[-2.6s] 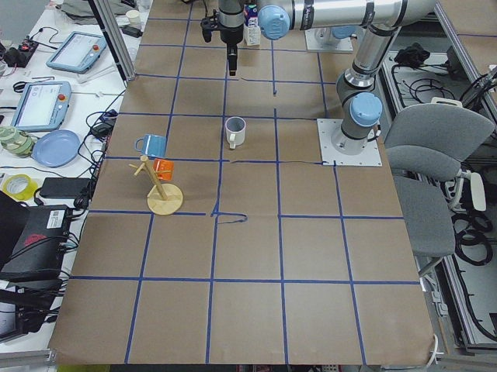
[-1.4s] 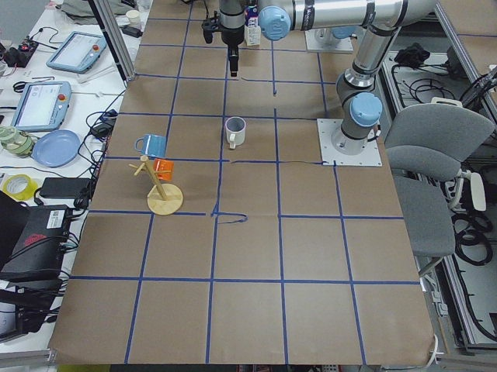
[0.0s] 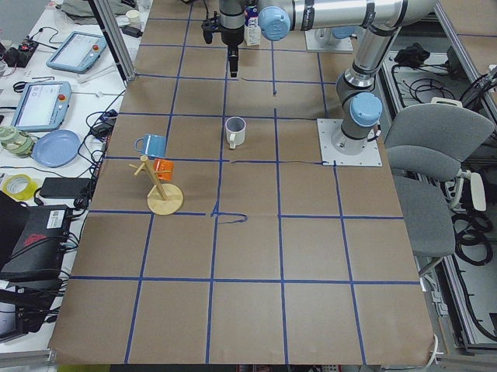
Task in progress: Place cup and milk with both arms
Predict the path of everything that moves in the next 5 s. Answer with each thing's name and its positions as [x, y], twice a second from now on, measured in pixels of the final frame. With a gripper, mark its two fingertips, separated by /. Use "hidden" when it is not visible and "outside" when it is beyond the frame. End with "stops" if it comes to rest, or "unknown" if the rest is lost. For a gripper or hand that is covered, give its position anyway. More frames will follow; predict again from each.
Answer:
white mug: [235, 132] [235, 132] [235, 132] [235, 132] [235, 132] [234, 131] [230, 127] [226, 124] [219, 107] [213, 84] [216, 75]
robot's left gripper: [234, 78]/[233, 61] [236, 84]/[233, 67] [234, 111]/[228, 96] [230, 129]/[225, 114] [236, 139]/[230, 124] [241, 144]/[234, 128] [240, 143]/[236, 131] [234, 133]/[234, 133] [221, 110]/[221, 109] [217, 86]/[217, 86] [221, 77]/[220, 77]

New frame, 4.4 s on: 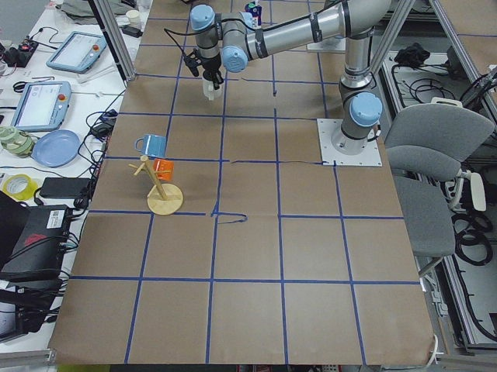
white mug: [212, 86] [216, 76] [218, 74] stops
blue and white milk carton: [252, 25] [252, 25] [252, 25] [252, 25] [252, 25] [252, 25] hidden hidden hidden hidden [224, 40]
robot's left gripper: [217, 90]/[217, 89] [220, 79]/[220, 78] [224, 76]/[223, 75] [226, 78]/[223, 73] [221, 72]/[212, 59] [209, 71]/[203, 56] [206, 74]/[204, 57] [208, 86]/[206, 69] [218, 87]/[215, 71] stops
robot's right gripper: outside outside outside outside [238, 2]/outside [248, 12]/[243, 1] [254, 15]/[249, 5] [253, 16]/[250, 10] [245, 11]/[244, 7] [233, 17]/[233, 13] [224, 33]/[225, 29]

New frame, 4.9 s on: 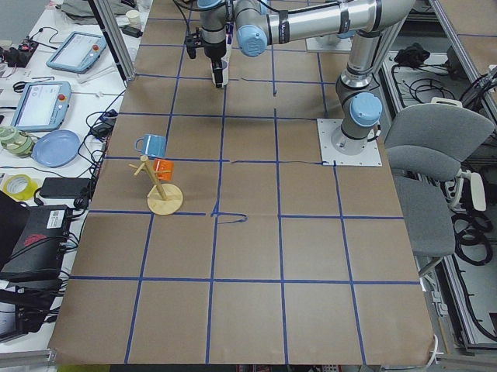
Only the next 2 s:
robot's right gripper: [225, 31]/[225, 27] [221, 40]/[222, 36] [219, 40]/[220, 31] [221, 17]/[222, 6] outside

